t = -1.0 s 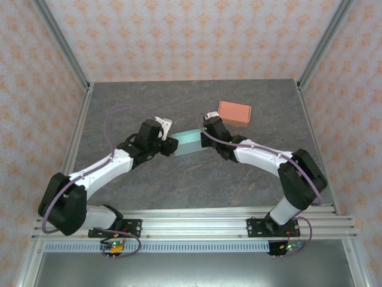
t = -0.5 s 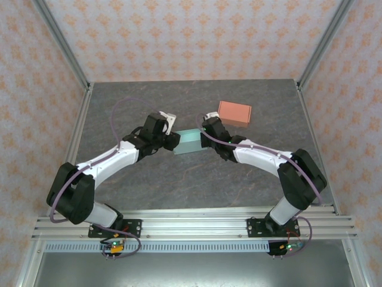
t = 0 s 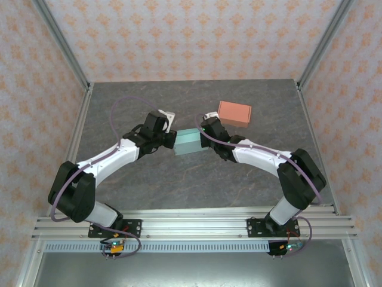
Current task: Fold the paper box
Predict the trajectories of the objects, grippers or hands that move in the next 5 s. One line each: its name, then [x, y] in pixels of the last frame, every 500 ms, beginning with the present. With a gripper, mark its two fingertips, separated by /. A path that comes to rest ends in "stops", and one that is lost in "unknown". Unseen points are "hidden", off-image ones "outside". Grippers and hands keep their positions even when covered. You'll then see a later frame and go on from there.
light teal paper box: [191, 142] [191, 142] [192, 141] [192, 141] [195, 140] [196, 139] [195, 138] stops
robot's left gripper: [174, 135]/[174, 135] [173, 135]/[173, 135] [174, 134]/[177, 134] [175, 134]/[175, 134] [177, 133]/[177, 133] [177, 132]/[177, 132] [177, 132]/[178, 132] [172, 134]/[183, 136] [164, 122]/[182, 122] [169, 130]/[182, 130] [168, 130]/[182, 132]
robot's right gripper: [208, 132]/[208, 132] [207, 132]/[207, 132] [208, 132]/[208, 132] [209, 131]/[209, 131] [210, 136]/[217, 135] [219, 126]/[233, 128] [208, 117]/[214, 135] [207, 127]/[207, 136] [207, 126]/[208, 134] [213, 126]/[214, 138] [215, 130]/[215, 136]

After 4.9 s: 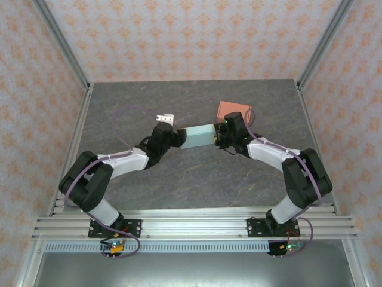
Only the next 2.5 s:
light teal paper box: [198, 136] [198, 137] [207, 142] stops
robot's left gripper: [169, 130]/[182, 131] [166, 130]/[182, 133] [167, 145]/[183, 152] [131, 110]/[154, 110] [112, 131]/[134, 130] [118, 134]/[139, 134]
robot's right gripper: [214, 129]/[215, 137] [215, 129]/[216, 137] [235, 133]/[236, 148] [250, 106]/[269, 117] [252, 127]/[273, 129] [256, 133]/[276, 136]

